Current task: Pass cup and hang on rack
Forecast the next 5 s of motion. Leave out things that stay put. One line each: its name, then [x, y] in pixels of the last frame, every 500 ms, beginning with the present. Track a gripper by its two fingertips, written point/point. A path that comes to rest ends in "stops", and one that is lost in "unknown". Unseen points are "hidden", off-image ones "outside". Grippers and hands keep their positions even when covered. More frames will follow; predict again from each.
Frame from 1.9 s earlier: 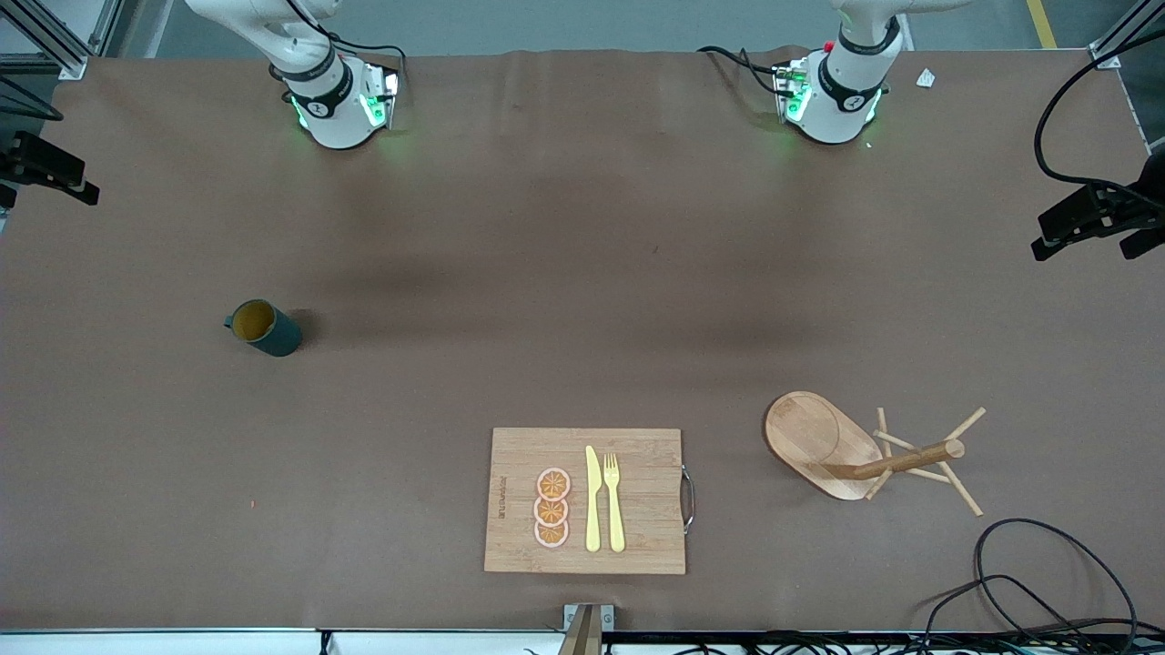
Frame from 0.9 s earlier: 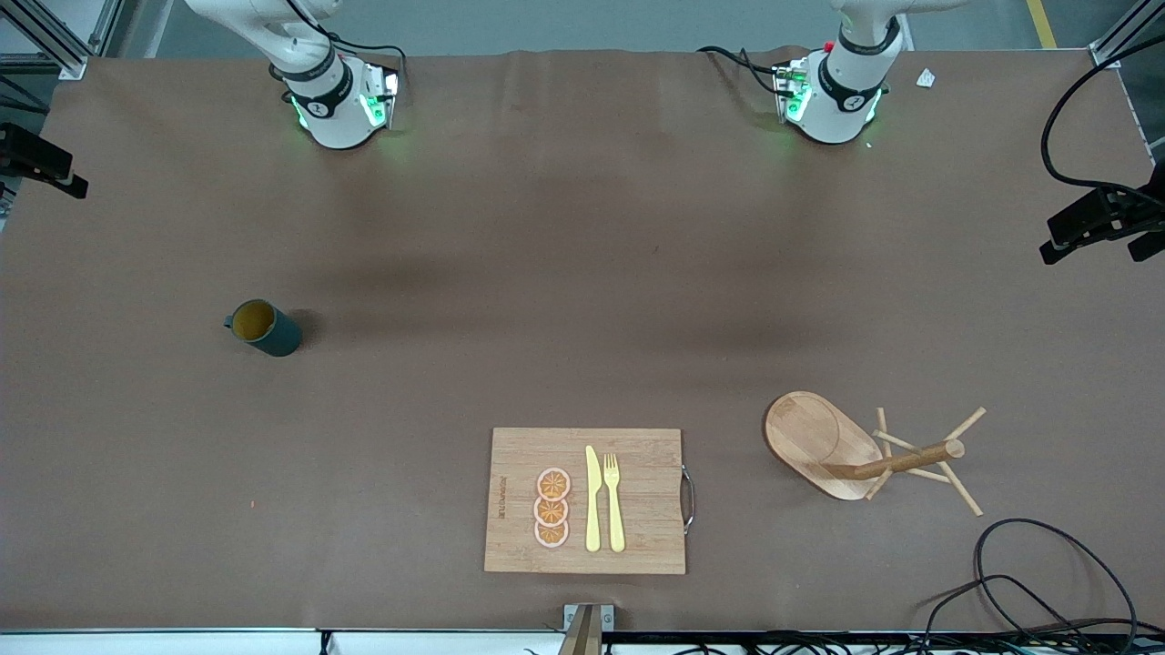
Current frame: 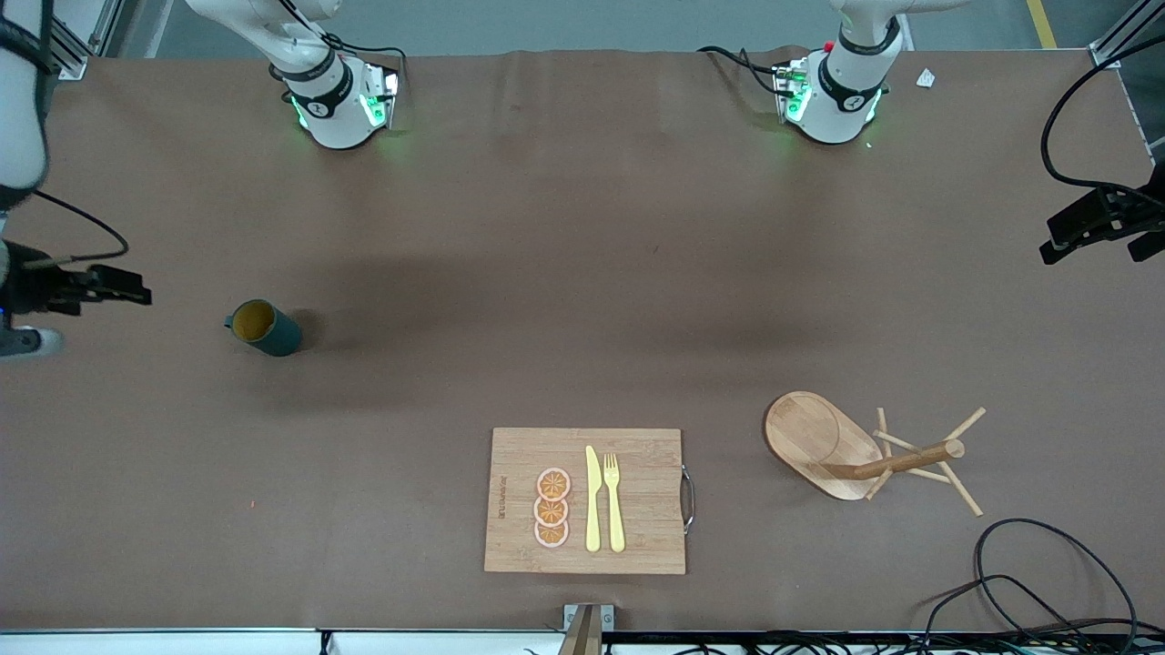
dark teal mug: [266, 327] [266, 327] [266, 327] [266, 327] [267, 329] [304, 326] [420, 322] [536, 336] [566, 325] [592, 312] [593, 311]
robot's left gripper: [1048, 257]/[1130, 254] [1048, 257]/[1130, 254] [1048, 257]/[1130, 254] [1048, 258]/[1130, 254] [1048, 258]/[1130, 254] [1048, 258]/[1131, 254] [1051, 258]/[1133, 254] [1052, 258]/[1134, 254] [1049, 258]/[1131, 255] [978, 252]/[1057, 255] [889, 241]/[964, 235]
robot's right gripper: [79, 305]/[144, 295] [155, 332]/[209, 319] [188, 335]/[230, 322] [210, 338]/[244, 327] [231, 336]/[238, 333] [269, 329]/[271, 329] [397, 320]/[399, 320] [517, 332]/[519, 332] [562, 319]/[564, 319] [573, 308]/[575, 308] [565, 310]/[596, 310]

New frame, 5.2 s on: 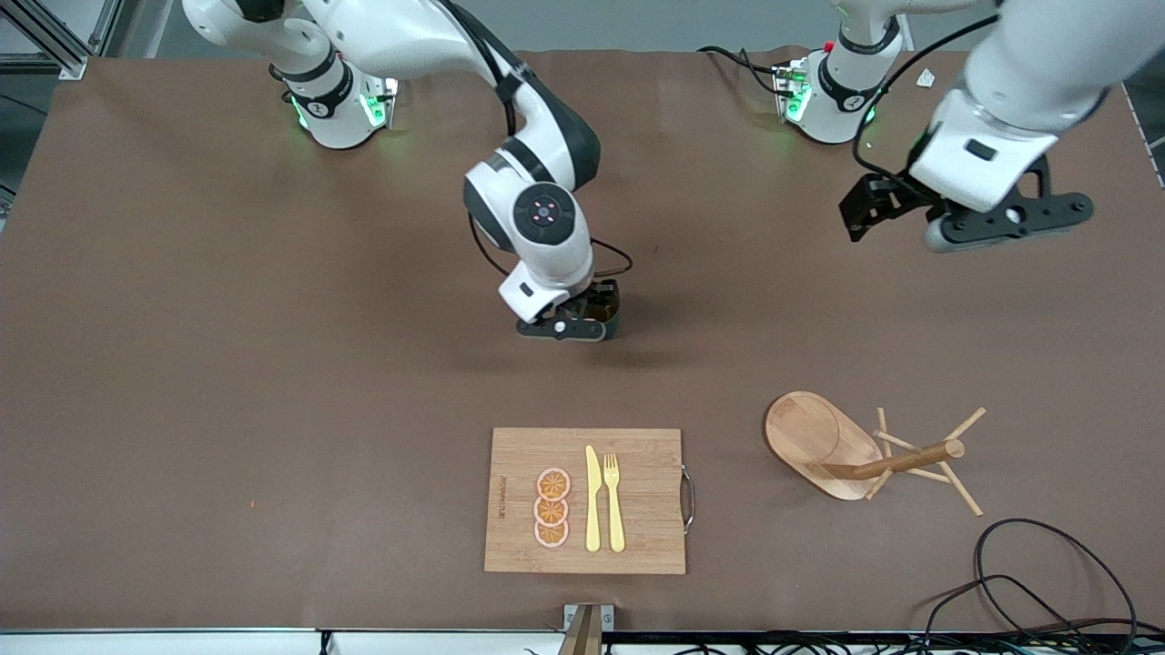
dark teal mug: [593, 311] [593, 311] [593, 311] [593, 311] [593, 311] [593, 311] [594, 313] [595, 320] [594, 330] [590, 334] [588, 344]
robot's left gripper: [855, 235]/[928, 223] [776, 224]/[842, 198] [631, 239]/[677, 205] [575, 267]/[609, 234] [557, 293]/[588, 265] [550, 316]/[580, 290] [560, 329]/[587, 303] [562, 332]/[587, 309] [573, 327]/[581, 321] [567, 329]/[575, 322] [545, 329]/[554, 320]
robot's right gripper: [551, 306]/[598, 308] [372, 329]/[432, 330] [216, 327]/[280, 322] [142, 302]/[209, 301] [82, 296]/[148, 301] [46, 282]/[115, 286] [41, 282]/[112, 282] [45, 279]/[115, 278] [59, 266]/[130, 270] [46, 226]/[118, 230] [34, 214]/[107, 218]

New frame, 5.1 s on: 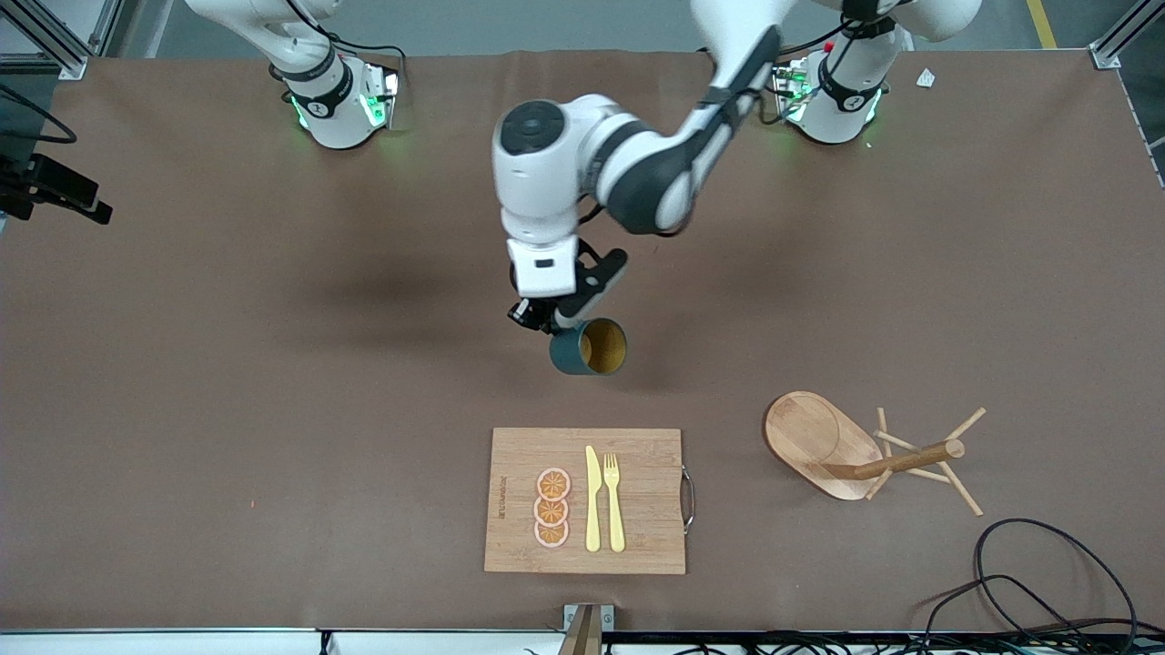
dark teal mug: [588, 346] [625, 364] [694, 378] [786, 382] [841, 395] [865, 410] [883, 424] [883, 433] stops
robot's left gripper: [544, 329]/[553, 321] [574, 332]/[582, 322] [662, 349]/[668, 337] [781, 351]/[785, 340] [840, 362]/[842, 353] [864, 376]/[864, 367] [887, 392]/[885, 384] [890, 399]/[887, 391] [909, 411]/[897, 382] [963, 360]/[970, 332] [952, 282]/[1009, 271]
robot's right gripper: [33, 213]/[106, 217] [24, 203]/[98, 207] [16, 201]/[91, 203] [12, 198]/[88, 200] [4, 196]/[81, 199] stops

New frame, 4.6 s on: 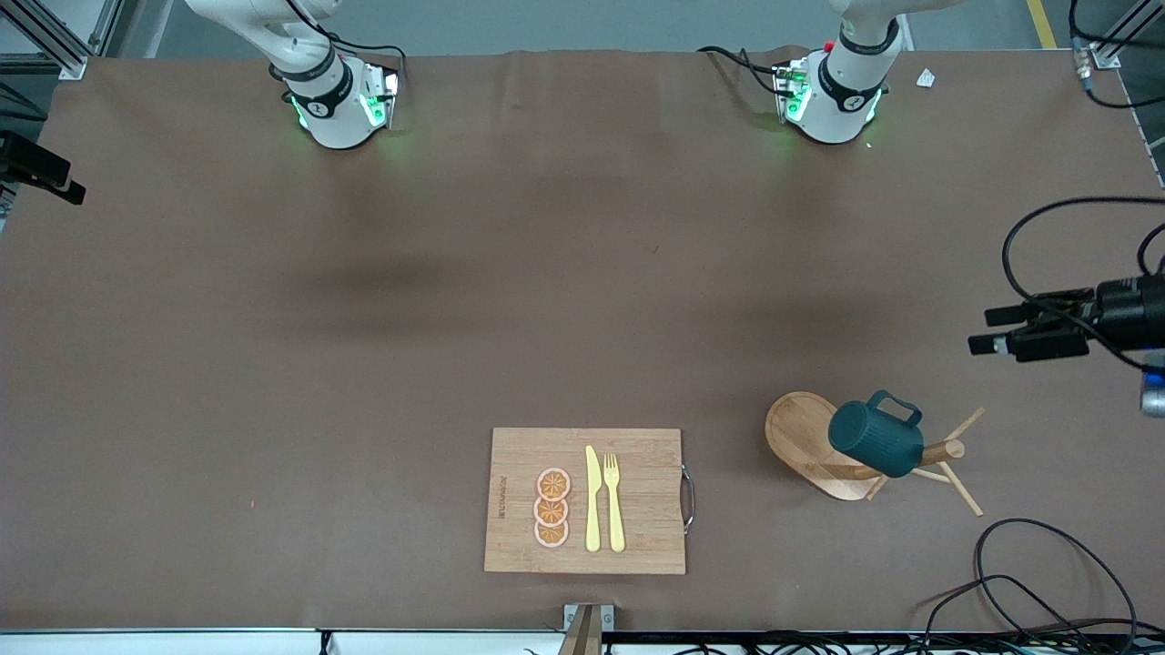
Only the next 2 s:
robot's left gripper: [971, 344]/[987, 318] [948, 270]/[1012, 261] [933, 244]/[1007, 243] [966, 241]/[1046, 243] [1003, 242]/[1085, 242]

